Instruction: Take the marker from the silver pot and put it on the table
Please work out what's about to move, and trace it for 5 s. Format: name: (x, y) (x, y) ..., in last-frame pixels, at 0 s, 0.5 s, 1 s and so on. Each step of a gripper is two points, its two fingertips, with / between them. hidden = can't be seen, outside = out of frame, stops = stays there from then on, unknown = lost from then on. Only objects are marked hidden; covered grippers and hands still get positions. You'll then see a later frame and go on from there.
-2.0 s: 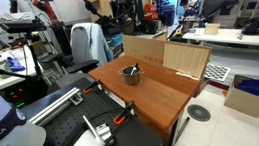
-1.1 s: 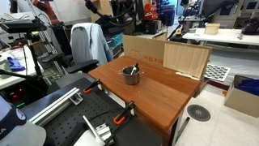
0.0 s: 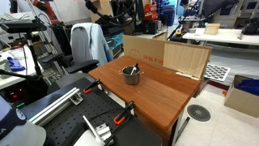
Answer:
white marker with black cap: (133, 71) (133, 71) (133, 71) (133, 71) (133, 71) (133, 71) (133, 71) (133, 71) (133, 71) (133, 70) (133, 65)
gripper: (138, 31)/(123, 28) (138, 31)/(123, 28) (138, 31)/(123, 28) (135, 40)/(121, 36) (136, 57)/(123, 52) (139, 64)/(127, 59) (141, 69)/(128, 64) (141, 69)/(133, 66) (140, 66)/(138, 65) (140, 66)/(138, 65) (141, 59)/(138, 58)

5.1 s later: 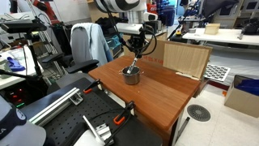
white marker with black cap: (133, 64) (131, 50) (123, 52) (121, 62) (120, 67) (119, 67) (117, 67) (116, 67) (116, 67) (118, 67) (118, 67)
gripper: (140, 58)/(138, 57) (136, 42)/(134, 42) (129, 44)/(126, 44) (128, 57)/(125, 57) (127, 63)/(125, 62) (127, 65)/(123, 64) (130, 65)/(121, 61) (132, 61)/(122, 57) (132, 46)/(121, 43) stops

